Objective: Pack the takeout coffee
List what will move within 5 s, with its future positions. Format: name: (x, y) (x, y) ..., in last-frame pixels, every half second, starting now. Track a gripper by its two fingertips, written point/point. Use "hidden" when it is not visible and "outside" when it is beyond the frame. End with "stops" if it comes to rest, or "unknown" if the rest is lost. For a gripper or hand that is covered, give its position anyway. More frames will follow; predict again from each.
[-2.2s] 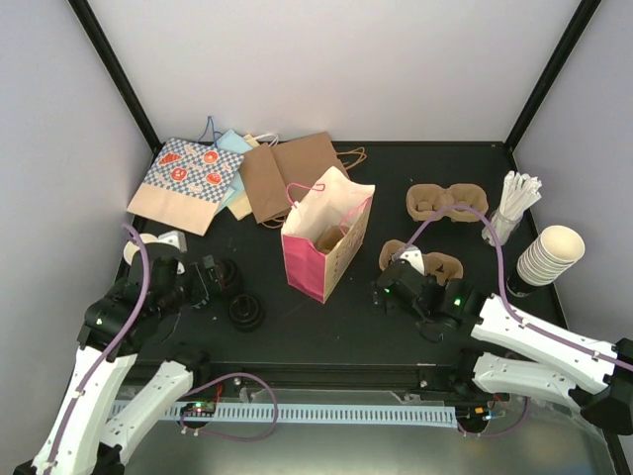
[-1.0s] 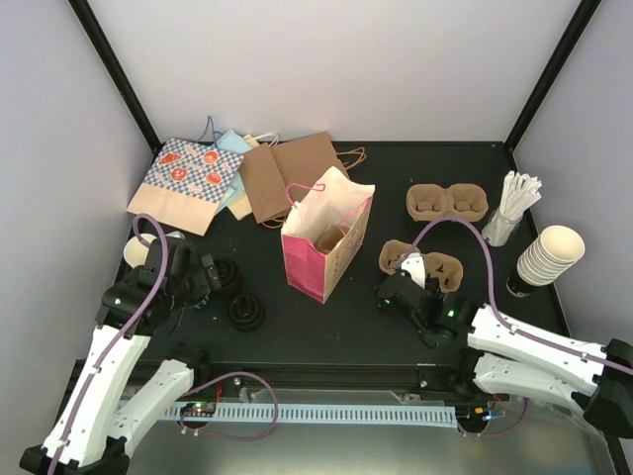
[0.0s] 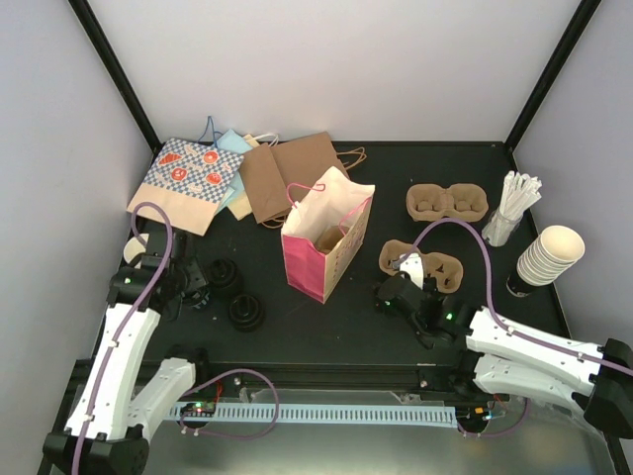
black paper cup: (192, 291) (192, 291) (192, 291) (192, 291) (192, 291) (190, 289) (188, 287) (184, 280) (183, 262) (215, 262) (259, 291)
robot's left gripper: (175, 282)/(198, 272) (179, 274)/(202, 265) (188, 273)/(203, 268) (194, 273)/(201, 270) (198, 273)/(202, 272) (200, 273)/(200, 273) (195, 276)/(196, 276) (187, 269)/(187, 268) (171, 239)/(172, 238) (221, 253)/(222, 253) (258, 285)/(258, 285)

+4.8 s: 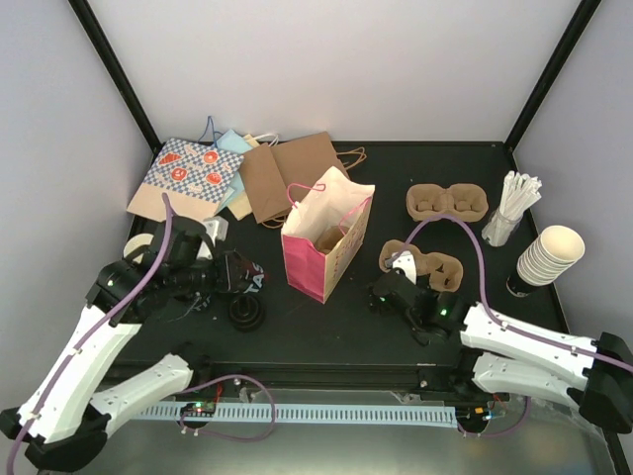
black paper cup: (244, 274) (289, 323) hidden hidden hidden hidden hidden hidden (344, 300) stops
robot's left gripper: (243, 268)/(244, 268) (289, 320)/(289, 320) (339, 338)/(339, 338) (359, 316)/(359, 317) (358, 307)/(358, 308) (353, 304)/(363, 315) (340, 298)/(365, 324) (267, 288)/(304, 304) (224, 305)/(263, 305) (223, 277)/(260, 277) (208, 262)/(246, 262)
robot's right gripper: (370, 286)/(407, 281) (384, 278)/(423, 276) (409, 266)/(449, 274) (412, 267)/(451, 277) (412, 268)/(450, 277) (412, 268)/(450, 277) (411, 268)/(449, 277) (409, 268)/(447, 277) stops

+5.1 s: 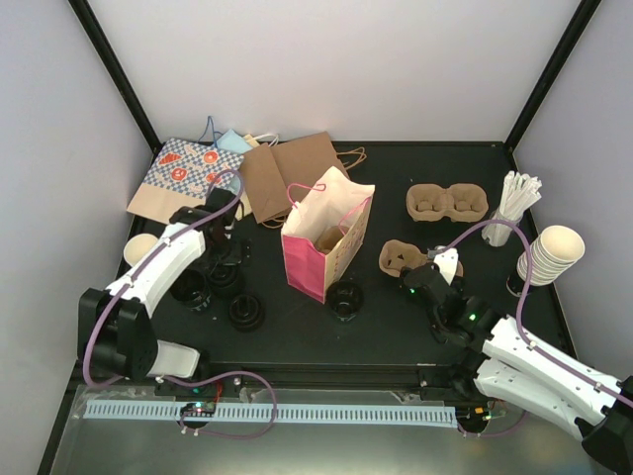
robot's left gripper: (206, 261)/(243, 260) (207, 260)/(243, 260) (208, 260)/(242, 260) (204, 255)/(240, 260) (205, 253)/(239, 264) (206, 255)/(240, 266) (202, 253)/(235, 268) (207, 254)/(239, 269) (205, 240)/(241, 249) (215, 262)/(243, 255) (196, 272)/(228, 258)

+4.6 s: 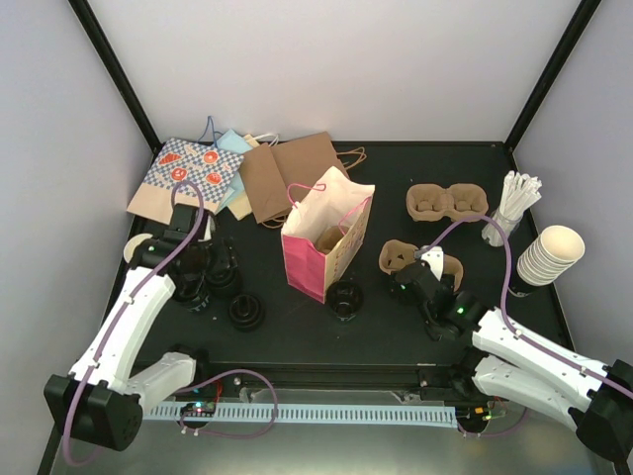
black cup lid: (221, 272) (221, 272) (221, 272) (221, 272) (221, 272) (221, 272) (221, 272) (221, 272) (222, 268) (223, 263) (224, 258)
robot's left gripper: (208, 264)/(237, 255) (200, 274)/(230, 257) (205, 279)/(235, 252) (215, 291)/(243, 262) (219, 296)/(245, 268) (211, 288)/(235, 259) (210, 286)/(234, 257) (212, 285)/(234, 260) (211, 282)/(230, 261) (213, 280)/(232, 259) (211, 274)/(230, 252)

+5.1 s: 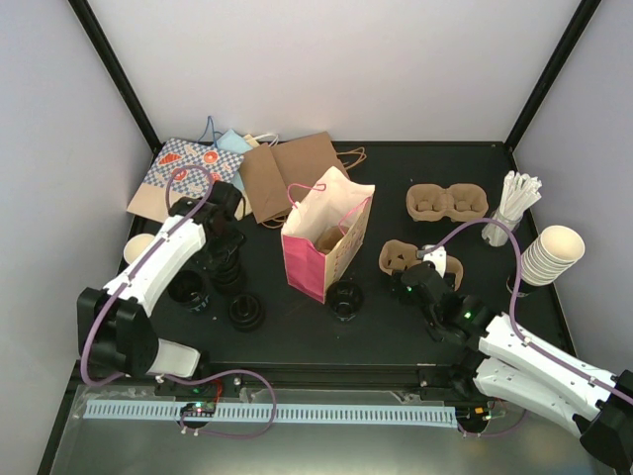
black cup lid: (225, 256) (252, 278) (285, 300) (332, 317) hidden hidden hidden hidden hidden hidden hidden
robot's left gripper: (213, 269)/(233, 248) (235, 268)/(263, 255) (269, 311)/(298, 315) (318, 323)/(345, 338) (344, 302)/(369, 323) (337, 293)/(360, 313) (332, 285)/(355, 304) stops

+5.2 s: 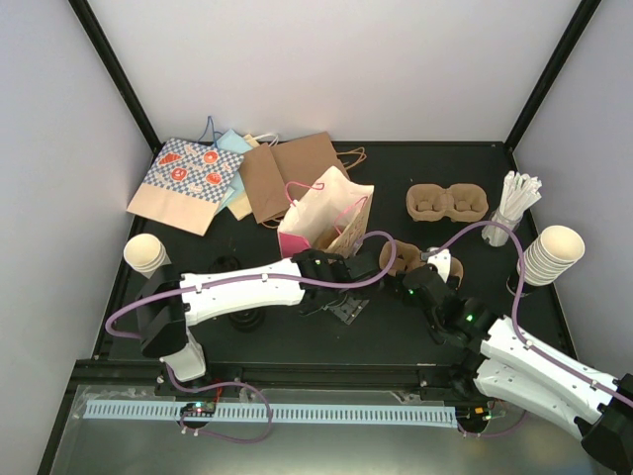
robot's right gripper: (399, 272)/(437, 276) (399, 272)/(437, 276) (398, 273)/(435, 277) (377, 284)/(411, 284) (371, 283)/(400, 284) (366, 293)/(390, 292) (367, 295)/(377, 296) (366, 293)/(375, 294) stops

